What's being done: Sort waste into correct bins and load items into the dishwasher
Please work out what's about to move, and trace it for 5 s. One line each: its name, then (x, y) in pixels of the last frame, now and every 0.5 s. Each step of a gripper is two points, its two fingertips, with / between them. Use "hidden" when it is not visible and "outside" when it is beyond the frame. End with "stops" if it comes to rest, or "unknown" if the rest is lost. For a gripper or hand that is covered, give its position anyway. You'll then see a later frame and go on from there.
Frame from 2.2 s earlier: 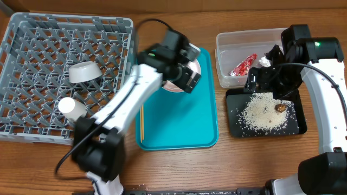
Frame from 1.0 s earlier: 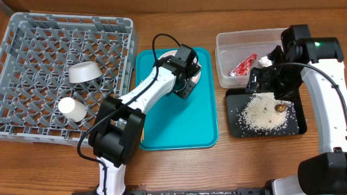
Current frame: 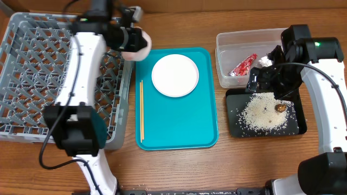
pink bowl: (136, 44) (118, 41) (107, 41) (105, 44) (108, 46) hidden hidden (109, 47) (108, 32) (97, 25) (99, 41)
robot's left gripper: (145, 43)/(145, 43) (118, 27)/(118, 27) (108, 33)/(108, 33) (92, 34)/(92, 34) (110, 34)/(112, 33) (116, 35)/(132, 35) (122, 54)/(127, 55) (124, 49)/(124, 49) (110, 28)/(110, 28) (101, 25)/(101, 25) (90, 39)/(88, 36)

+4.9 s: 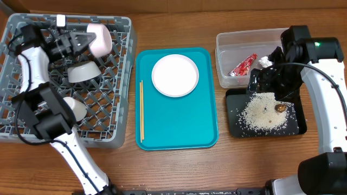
pink bowl: (100, 40) (95, 46) stops
wooden chopstick: (143, 110) (143, 110) (143, 110) (143, 110) (143, 110) (143, 110) (143, 110) (145, 109) (154, 107) (154, 103) (138, 76)
robot's left gripper: (94, 36)/(93, 35) (71, 57)/(73, 47) (63, 62)/(88, 51) (82, 92)/(112, 82) (127, 112)/(156, 108) (139, 114)/(165, 113) (143, 116)/(166, 116) (144, 118)/(167, 117) (157, 118)/(159, 118) (154, 121)/(154, 121) (134, 91)/(134, 91)

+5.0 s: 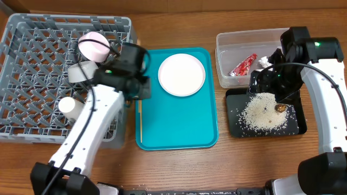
white plate: (182, 75) (182, 75) (182, 75) (182, 75) (182, 75) (182, 75) (182, 75) (182, 75) (182, 75) (182, 75) (173, 79)
wooden chopstick: (139, 76) (117, 77) hidden hidden hidden hidden hidden hidden hidden hidden hidden
wooden chopstick: (141, 112) (141, 112) (141, 112) (141, 112) (142, 112) (147, 112) (132, 99) (114, 84) hidden hidden hidden
robot's left gripper: (137, 91)/(137, 91) (116, 92)/(116, 92) (123, 96)/(139, 95) (142, 109)/(156, 107) (140, 114)/(154, 112) (148, 113)/(148, 113) (146, 94)/(146, 94) (112, 80)/(112, 80) (117, 78)/(133, 79) (173, 71)/(190, 81) (179, 97)/(189, 104)

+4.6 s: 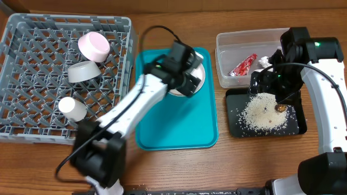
white plate: (182, 75) (171, 80) (163, 86) (143, 64) (130, 61) (119, 65) (118, 72) stops
robot's left gripper: (179, 75)/(195, 86) (180, 100)/(186, 104) (182, 100)/(182, 100) (166, 63)/(166, 63) (138, 53)/(138, 53) (120, 59)/(131, 56) (83, 67)/(110, 59) (77, 94)/(107, 85) (82, 126)/(116, 125) (86, 141)/(119, 140) (86, 141)/(119, 140)
robot's right gripper: (248, 96)/(277, 103) (248, 96)/(277, 103) (248, 96)/(277, 103) (249, 96)/(277, 103) (249, 96)/(277, 103) (249, 96)/(277, 103) (240, 76)/(266, 82) (243, 73)/(271, 77) (259, 102)/(290, 104) (260, 106)/(292, 109) (265, 101)/(297, 104)

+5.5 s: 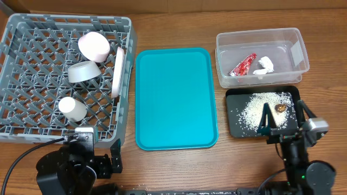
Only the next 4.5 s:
robot's left gripper: (86, 141)/(119, 140) (86, 141)/(119, 141) (86, 141)/(119, 141) (86, 141)/(119, 140) (95, 128)/(127, 132) (109, 111)/(137, 116) stops
robot's right gripper: (265, 104)/(297, 101) (248, 112)/(277, 108) stops

